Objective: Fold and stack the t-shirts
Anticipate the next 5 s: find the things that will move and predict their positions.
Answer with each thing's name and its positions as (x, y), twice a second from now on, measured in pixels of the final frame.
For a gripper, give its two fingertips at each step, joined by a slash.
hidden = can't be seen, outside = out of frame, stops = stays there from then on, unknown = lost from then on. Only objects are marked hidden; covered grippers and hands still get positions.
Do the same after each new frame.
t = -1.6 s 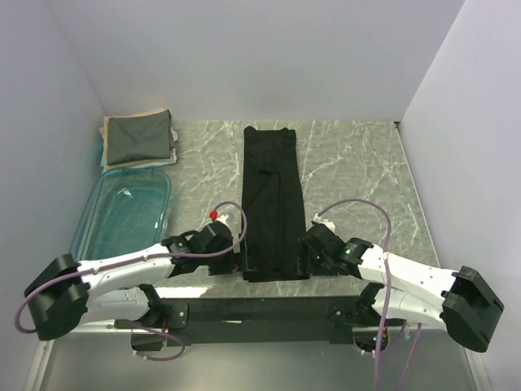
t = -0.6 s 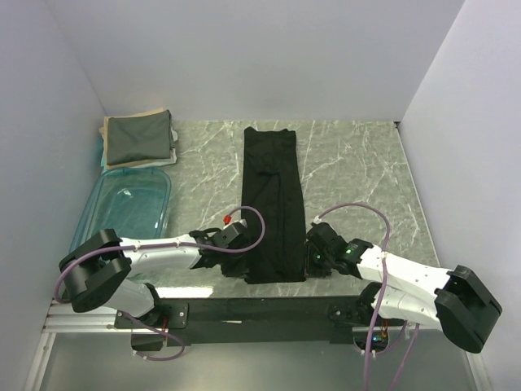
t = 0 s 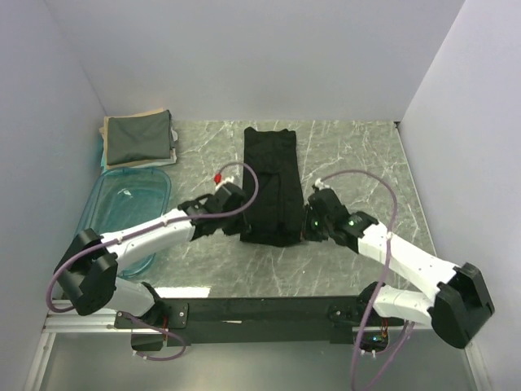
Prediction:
black t-shirt: (272, 188) (272, 183) (272, 177) stops
robot's left gripper: (250, 229)/(250, 229) (252, 187)/(252, 187) (251, 175)/(251, 175) (240, 178)/(255, 173) (226, 187)/(249, 179) (214, 215)/(237, 206) (218, 217)/(242, 209) (214, 223)/(237, 214) (206, 225)/(230, 216) (213, 226)/(236, 217) (233, 217)/(245, 213)
robot's right gripper: (298, 235)/(298, 235) (297, 190)/(297, 190) (295, 177)/(295, 177) (290, 174)/(299, 175) (286, 179)/(305, 182) (272, 176)/(290, 178) (274, 159)/(293, 161) (257, 191)/(275, 191) (244, 165)/(262, 166) (270, 157)/(289, 161) (297, 208)/(315, 214)

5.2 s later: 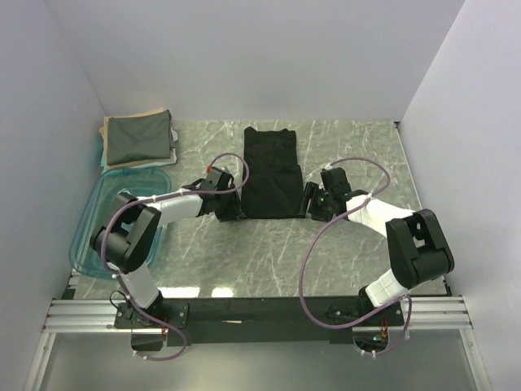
black t-shirt: (272, 175) (272, 175) (274, 186) (273, 215) (270, 210) (269, 199) (267, 193) (266, 187) stops
robot's left gripper: (237, 218)/(245, 215) (245, 215)/(245, 215) (244, 225)/(244, 225) (244, 265)/(244, 265) (239, 246)/(239, 246) (231, 204)/(231, 204) (229, 176)/(229, 176) (232, 163)/(232, 163) (235, 163)/(235, 163) (227, 165)/(249, 159) (238, 182)/(260, 175)
robot's right gripper: (296, 212)/(311, 217) (297, 214)/(305, 216) (304, 225)/(304, 225) (310, 256)/(310, 256) (308, 235)/(308, 235) (306, 204)/(306, 204) (302, 180)/(302, 180) (300, 164)/(300, 164) (297, 162)/(297, 162) (294, 157)/(310, 163) (261, 173)/(275, 179)

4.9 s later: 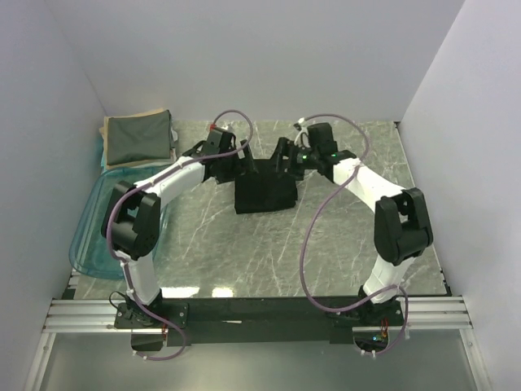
black t-shirt: (265, 186) (267, 187) (267, 187) (268, 188) (268, 189) (269, 189) (269, 189) (265, 187) (241, 179) (197, 161) (170, 145)
robot's left gripper: (234, 179)/(257, 171) (241, 196)/(262, 189) (239, 196)/(260, 188) (240, 203)/(261, 195) (238, 204)/(259, 197) (228, 185)/(251, 178) (236, 188)/(248, 185) (247, 185)/(247, 185) (219, 169)/(219, 169) (176, 139)/(176, 139) (160, 117)/(160, 117)
robot's right gripper: (263, 171)/(278, 176) (275, 187)/(289, 197) (280, 181)/(295, 189) (274, 195)/(288, 203) (283, 188)/(300, 196) (323, 167)/(347, 176) (344, 177)/(368, 190) (344, 181)/(369, 193) (341, 181)/(366, 193) (339, 182)/(365, 193) (337, 185)/(362, 195)

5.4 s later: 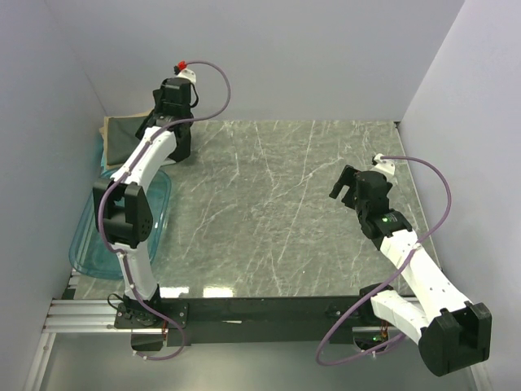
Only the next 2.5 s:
black t-shirt: (165, 136) (158, 132) (155, 136) (145, 135) stops
robot's left gripper: (158, 107)/(158, 107) (145, 105)/(145, 105) (132, 116)/(132, 116) (116, 120)/(116, 120) (98, 126)/(125, 125) (97, 111)/(126, 102)

